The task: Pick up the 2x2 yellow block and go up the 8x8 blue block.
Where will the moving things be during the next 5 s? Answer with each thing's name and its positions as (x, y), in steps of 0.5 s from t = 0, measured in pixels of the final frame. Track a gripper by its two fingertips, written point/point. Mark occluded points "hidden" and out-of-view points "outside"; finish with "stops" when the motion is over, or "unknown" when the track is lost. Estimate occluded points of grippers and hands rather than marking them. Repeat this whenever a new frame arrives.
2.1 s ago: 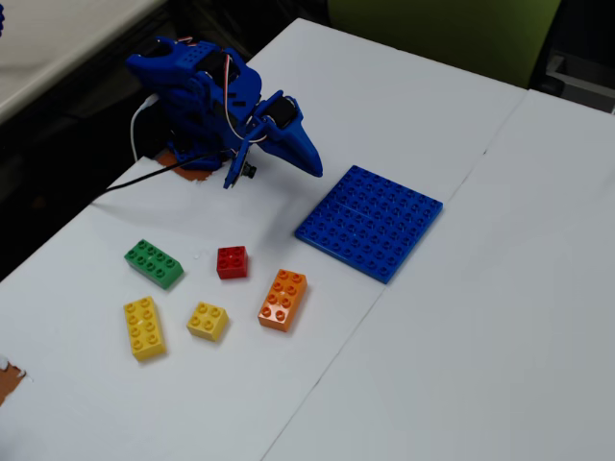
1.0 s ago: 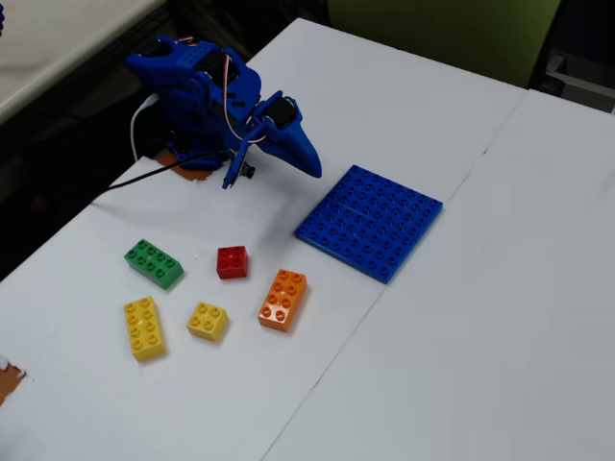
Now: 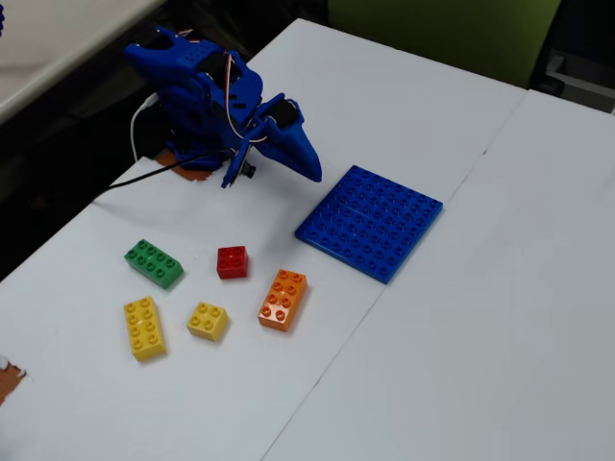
blue robot gripper: (319, 181)/(321, 179) (337, 154)/(339, 149) (319, 176)/(322, 169) (278, 211)/(281, 205) (236, 246)/(239, 241) (204, 284)/(210, 275) (184, 306)/(197, 287) (188, 326)/(210, 291) (190, 338)/(215, 301) (196, 339)/(214, 310) (202, 339)/(219, 312)

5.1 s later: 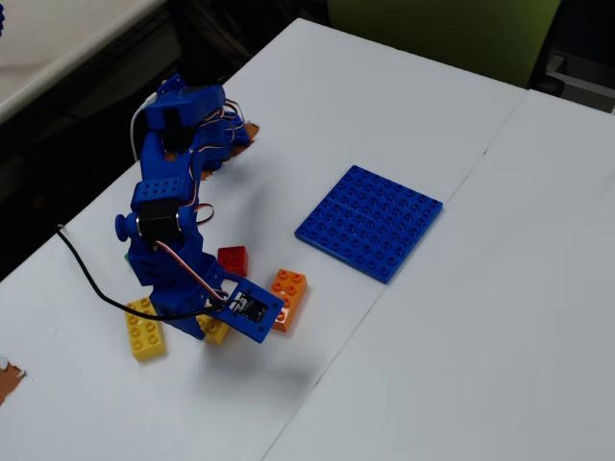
yellow 2x2 block: (213, 326) (273, 253) (334, 182) (376, 135) (376, 135) (363, 149) (361, 162) (363, 177) stops
blue robot gripper: (203, 339)/(220, 312) (259, 265)/(280, 240) (318, 194)/(341, 168) (362, 149)/(382, 121) (362, 148)/(381, 122) (349, 162)/(369, 136) (348, 174)/(367, 149) (352, 188)/(370, 163) stops

